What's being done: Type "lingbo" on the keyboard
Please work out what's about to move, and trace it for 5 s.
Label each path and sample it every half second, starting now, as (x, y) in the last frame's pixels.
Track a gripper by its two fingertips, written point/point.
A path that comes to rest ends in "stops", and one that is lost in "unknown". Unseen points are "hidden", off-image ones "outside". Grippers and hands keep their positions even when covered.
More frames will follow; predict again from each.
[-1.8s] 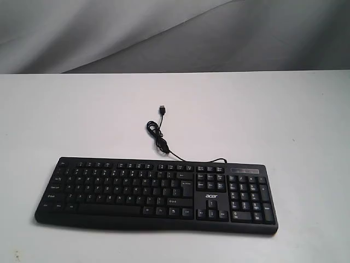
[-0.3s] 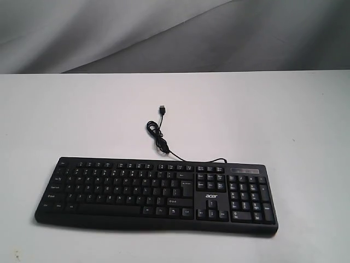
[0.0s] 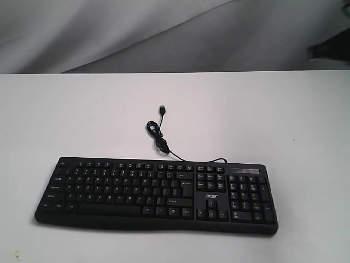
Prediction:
robot's right gripper: (334, 56)/(334, 56) (171, 137)/(171, 137) (141, 178)/(141, 178) (141, 189)/(141, 189) (142, 188)/(142, 188) (142, 188)/(142, 188) (142, 188)/(142, 188) (142, 188)/(142, 188) (143, 190)/(143, 190) (127, 177)/(127, 177) (129, 180)/(129, 180)

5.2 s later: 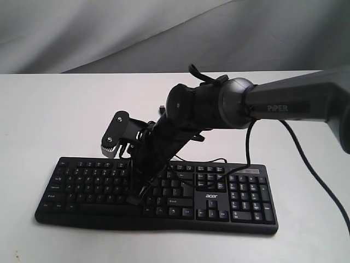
robot's right gripper: (130, 180)/(130, 180) (130, 179)/(130, 179) (115, 192)/(115, 192) (115, 194)/(115, 194) (116, 196)/(116, 196) (116, 197)/(116, 197) (108, 187)/(108, 187) (102, 186)/(102, 186) (102, 188)/(102, 188) (103, 189)/(103, 189) (106, 190)/(106, 190)

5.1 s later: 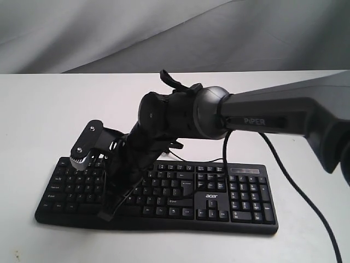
robot's right gripper: (106, 193)/(106, 193) (103, 198)/(103, 198) (107, 186)/(107, 186) (136, 178)/(136, 178) (138, 176)/(138, 176) (138, 178)/(138, 178) (141, 179)/(141, 179) (142, 179)/(142, 179) (142, 180)/(142, 180) (143, 182)/(143, 182) (139, 137)/(139, 137)

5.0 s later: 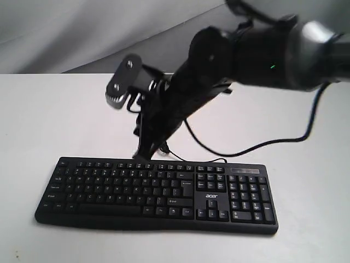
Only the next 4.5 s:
robot's right gripper: (139, 137)/(139, 137) outside outside outside outside outside outside outside outside outside

